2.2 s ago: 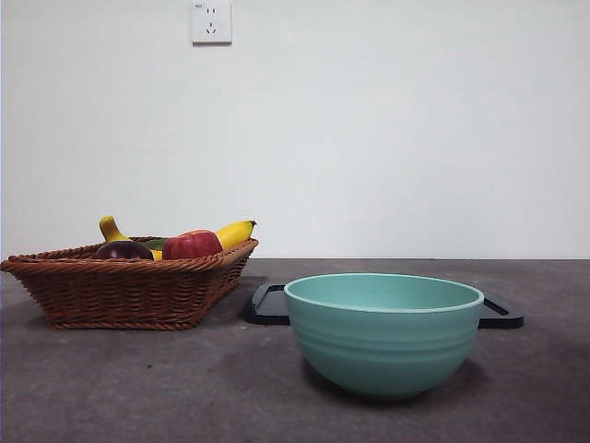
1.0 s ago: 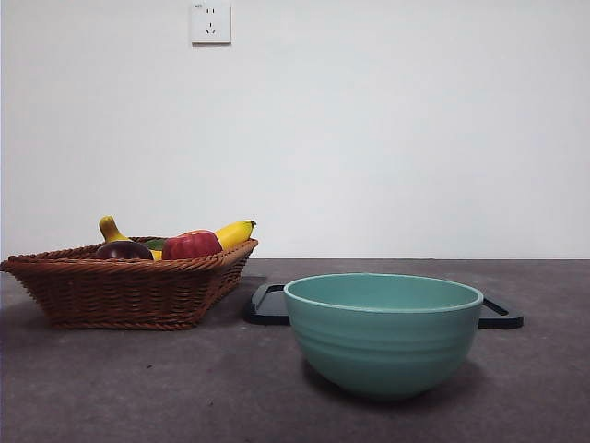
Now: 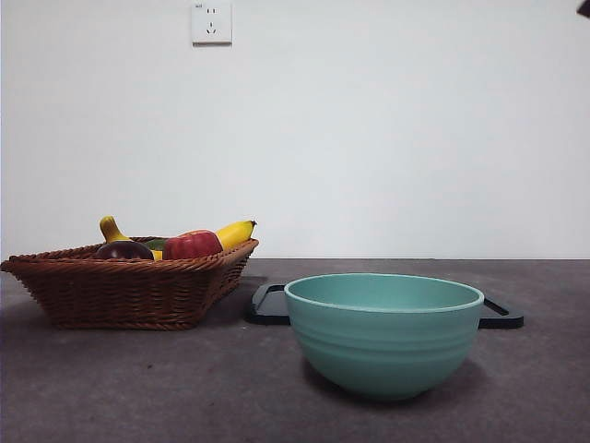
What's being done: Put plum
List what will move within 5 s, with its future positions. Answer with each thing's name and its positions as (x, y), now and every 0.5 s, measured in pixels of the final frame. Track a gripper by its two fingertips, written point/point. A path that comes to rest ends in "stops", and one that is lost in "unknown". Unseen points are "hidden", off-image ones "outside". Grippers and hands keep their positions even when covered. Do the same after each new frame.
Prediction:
dark purple plum: (124, 265) (124, 265) (124, 265) (124, 265) (122, 263) (119, 255) (211, 116) (346, 189) (375, 308) (375, 318) (382, 317)
left gripper: outside outside (67, 77)/(131, 59) (86, 208)/(145, 200) (96, 262)/(147, 265) (98, 255)/(145, 263) (185, 122)/(245, 144) (315, 199)/(388, 213) (349, 312)/(417, 326) (347, 274)/(418, 280) (348, 180)/(421, 163)
right gripper: (578, 10)/(588, 18) (584, 25)/(588, 33) (584, 25)/(588, 43) (583, 25)/(588, 60) stops

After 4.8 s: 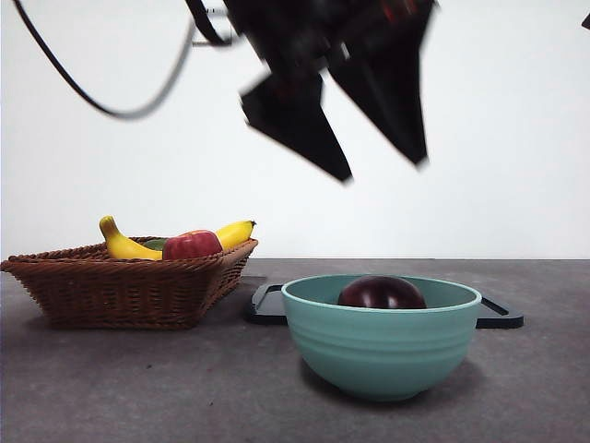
dark purple plum: (382, 317) (382, 317) (382, 317) (382, 317) (382, 317) (381, 317) (370, 257) (377, 223) (365, 265) (364, 269) (363, 270)
teal ribbed bowl: (382, 337) (382, 337) (382, 337) (382, 337) (382, 337) (383, 336) (369, 271) (371, 235) (362, 275) (362, 279) (361, 281)
left gripper: (348, 180)/(421, 163) outside (48, 98)/(87, 5) (53, 92)/(83, 0) stops
right gripper: (583, 25)/(588, 60) (583, 25)/(588, 60) (580, 24)/(588, 60) (523, 14)/(571, 83) (443, 230)/(498, 257) (437, 287)/(462, 293) (421, 249)/(434, 250) (417, 218)/(427, 219) (412, 220)/(426, 222) (434, 105)/(462, 118) (496, 40)/(530, 65)

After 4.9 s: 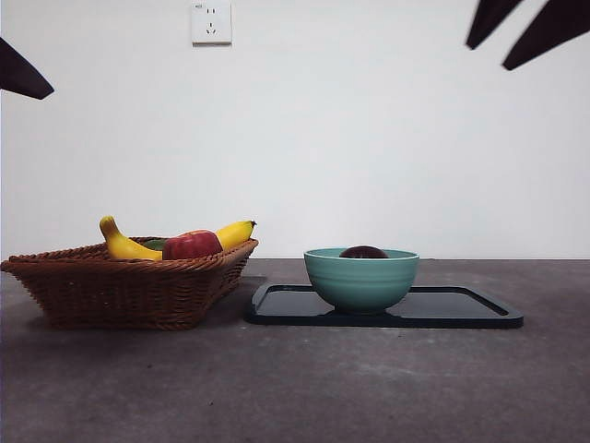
dark purple plum: (363, 270) (363, 270) (363, 270) (363, 270) (363, 270) (363, 270) (363, 270) (363, 270) (363, 270) (311, 125) hidden
left gripper: (50, 94)/(81, 0) (50, 94)/(81, 0) (65, 89)/(100, 0) (133, 91)/(178, 18) (272, 131)/(331, 91) (325, 222)/(384, 204) (338, 262)/(395, 256) (338, 269)/(390, 266) (342, 269)/(387, 267) (291, 129)/(336, 132) outside
right gripper: (470, 47)/(506, 67) (558, 23)/(587, 58) (559, 24)/(588, 58) (560, 24)/(588, 58) (561, 25)/(588, 59) (569, 32)/(588, 66) (573, 35)/(588, 70) stops

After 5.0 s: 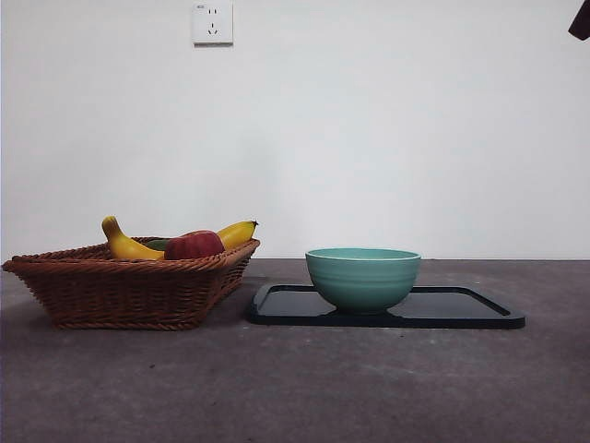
dark purple plum: hidden (103, 145) (117, 219) (129, 265) stops
teal ribbed bowl: (361, 281) (361, 281) (361, 281) (361, 281) (361, 281) (361, 281) (361, 281) (361, 281) (361, 281) (362, 279) (384, 185)
left gripper: outside (78, 145)/(131, 145) (94, 218)/(145, 220) (95, 267)/(155, 268) (87, 200)/(153, 191) (83, 78)/(132, 25) (69, 65)/(110, 0) (64, 66)/(101, 0) stops
right gripper: (573, 35)/(588, 70) (573, 35)/(588, 70) (573, 35)/(588, 70) (573, 35)/(588, 70) (573, 35)/(588, 70) (573, 35)/(588, 70) (560, 32)/(588, 66) (477, 69)/(518, 97) (410, 173)/(452, 188) (393, 260)/(429, 268) (426, 166)/(447, 171)

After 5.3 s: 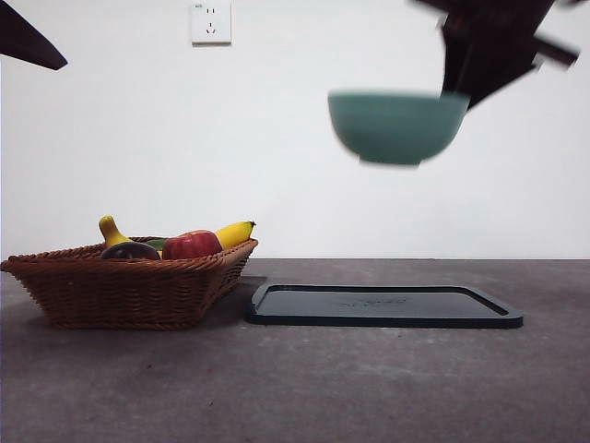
teal ribbed bowl: (398, 127) (432, 138) (393, 313) (389, 334) stops
left gripper: (64, 66)/(101, 0) (64, 66)/(101, 0) (63, 67)/(101, 0) (62, 67)/(100, 0) (61, 68)/(99, 0) (59, 68)/(98, 0) (57, 69)/(96, 0) (71, 30)/(83, 12) (73, 25)/(81, 13) outside outside
right gripper: (446, 109)/(457, 111) (492, 112)/(509, 114) (447, 283)/(463, 285) (425, 296)/(469, 299) (453, 185)/(504, 213) (512, 23)/(551, 86) (521, 0)/(558, 67) (528, 25)/(542, 42) stops

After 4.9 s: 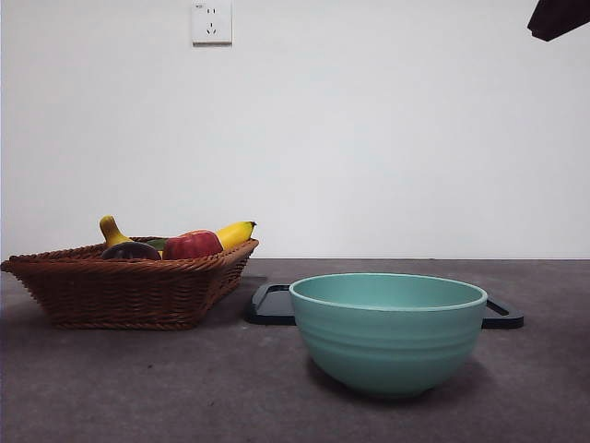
right gripper: (529, 28)/(540, 39) (529, 28)/(540, 39) (529, 28)/(540, 39) (529, 28)/(540, 39) (529, 28)/(540, 39) (529, 28)/(540, 39) (527, 22)/(538, 33) (520, 7)/(531, 16) outside outside outside

